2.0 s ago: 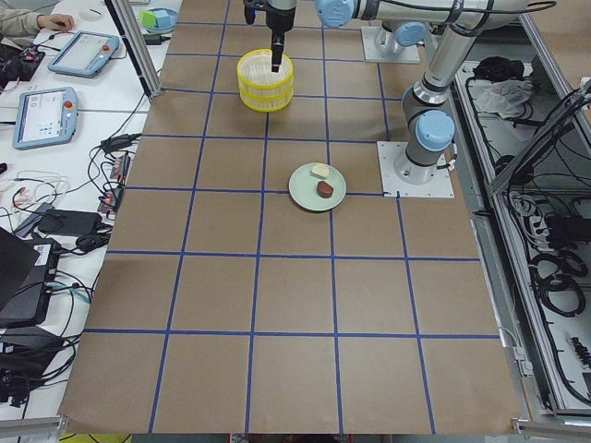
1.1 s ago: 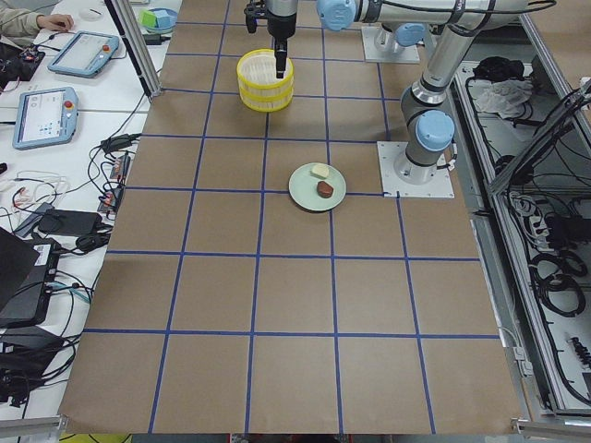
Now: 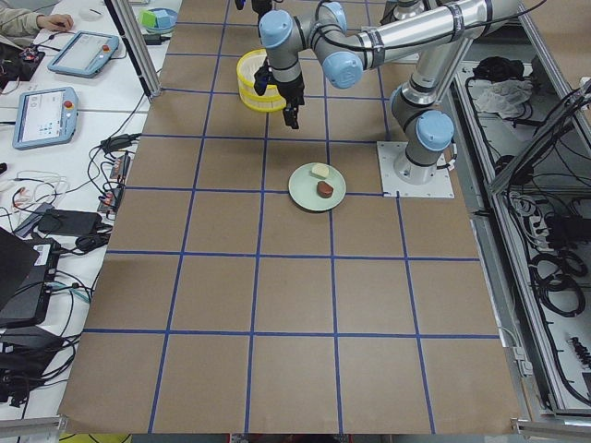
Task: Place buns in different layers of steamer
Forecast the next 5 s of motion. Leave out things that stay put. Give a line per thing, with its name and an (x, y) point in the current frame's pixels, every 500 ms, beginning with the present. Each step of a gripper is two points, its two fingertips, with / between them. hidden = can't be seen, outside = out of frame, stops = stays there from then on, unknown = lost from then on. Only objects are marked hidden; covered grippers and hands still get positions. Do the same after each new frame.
yellow steamer layer: (265, 73) (265, 73) (268, 69) (276, 54) (287, 34) (297, 13) (303, 1) stops
robot's left gripper: (296, 126)/(301, 105) (309, 150)/(314, 127) (310, 164)/(314, 140) (312, 176)/(316, 153) (315, 178)/(318, 155) (319, 177)/(322, 156) (321, 177)/(323, 159) (318, 171)/(319, 167) (309, 164)/(310, 162) (292, 136)/(292, 135) (269, 95)/(269, 93)
robot's right gripper: (265, 42)/(267, 29) (266, 56)/(268, 45) (271, 55)/(271, 50) (278, 34)/(278, 33) outside outside stops

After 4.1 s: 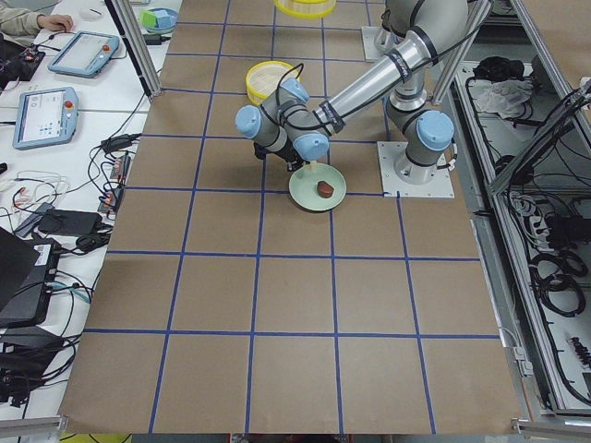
yellow steamer layer: (305, 1) (305, 1) (305, 1) (305, 1) (305, 1) (305, 1) (304, 1) (299, 2) (286, 25) (272, 48) (266, 62)
robot's left gripper: (308, 162)/(308, 160) (289, 132)/(290, 130) (267, 91)/(267, 89) (263, 71)/(263, 69) (268, 75)/(267, 73) (271, 80)/(271, 73) (265, 92)/(264, 70) (264, 112)/(263, 91) (283, 149)/(285, 127) (308, 176)/(310, 154) (314, 189)/(319, 169)
robot's right gripper: outside outside outside outside outside outside outside outside outside (274, 36)/(274, 34) (275, 45)/(275, 44)

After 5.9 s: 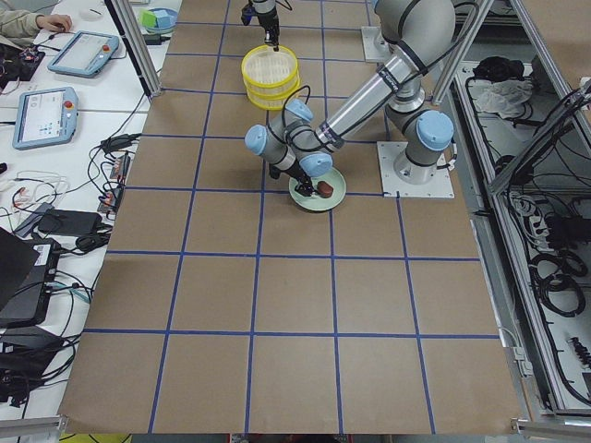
brown bun: (325, 189) (325, 189) (325, 189) (324, 187) (316, 178) (309, 168) (300, 156) (287, 123) (273, 90) (260, 59) (258, 64)
robot's left gripper: (320, 193)/(324, 173) (320, 195)/(325, 175) (321, 194)/(325, 178) (318, 196)/(322, 180) (314, 187)/(315, 184) (301, 176)/(302, 174) (293, 153)/(293, 151) (276, 114)/(276, 113) (263, 75)/(262, 73) (257, 55)/(256, 53) (261, 56)/(260, 54)
robot's right gripper: (277, 50)/(277, 49) (278, 51)/(278, 49) (279, 53)/(280, 48) (274, 38)/(279, 24) outside outside outside outside stops

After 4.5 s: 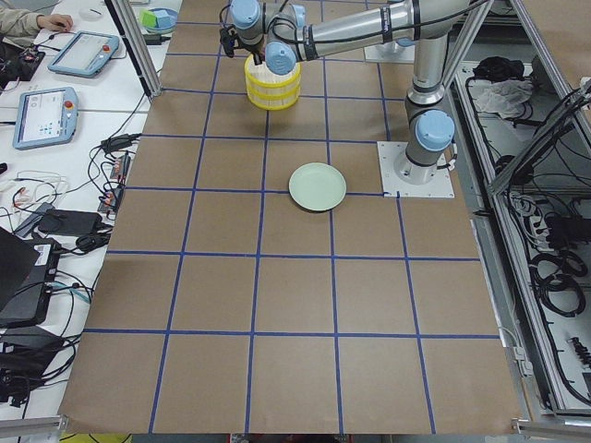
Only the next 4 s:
brown bun: (260, 59) (259, 64) (257, 69) stops
robot's left gripper: (257, 55)/(256, 54) (260, 56)/(260, 54) (260, 68)/(256, 49) (257, 68)/(251, 46) (252, 80)/(247, 58) (257, 95)/(257, 75) (270, 91)/(271, 73) (275, 85)/(276, 66) (276, 89)/(277, 69)

